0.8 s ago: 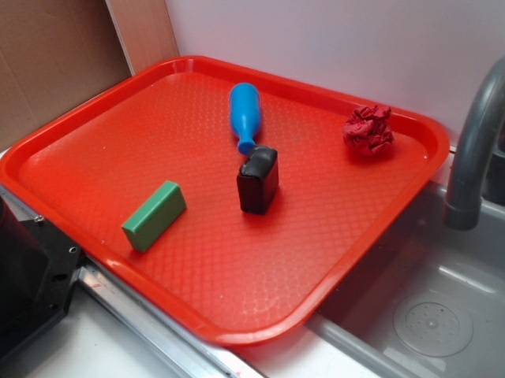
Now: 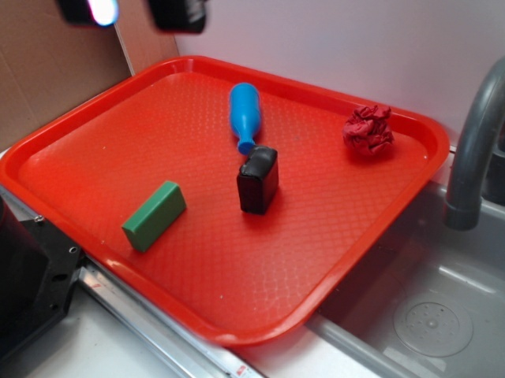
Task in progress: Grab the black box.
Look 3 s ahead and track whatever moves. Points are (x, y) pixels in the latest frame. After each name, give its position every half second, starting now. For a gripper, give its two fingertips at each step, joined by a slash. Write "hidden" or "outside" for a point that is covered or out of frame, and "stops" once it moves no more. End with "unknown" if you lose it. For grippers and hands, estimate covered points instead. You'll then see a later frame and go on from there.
black box: (258, 180) (258, 180) (258, 180) (258, 180) (239, 151) (190, 78) (142, 6)
robot's right gripper: (116, 27)/(183, 29) (141, 30)/(215, 27) (206, 97)/(274, 108) (234, 164)/(296, 183) (241, 185)/(285, 200) (235, 166)/(272, 178) (146, 14)/(186, 17)

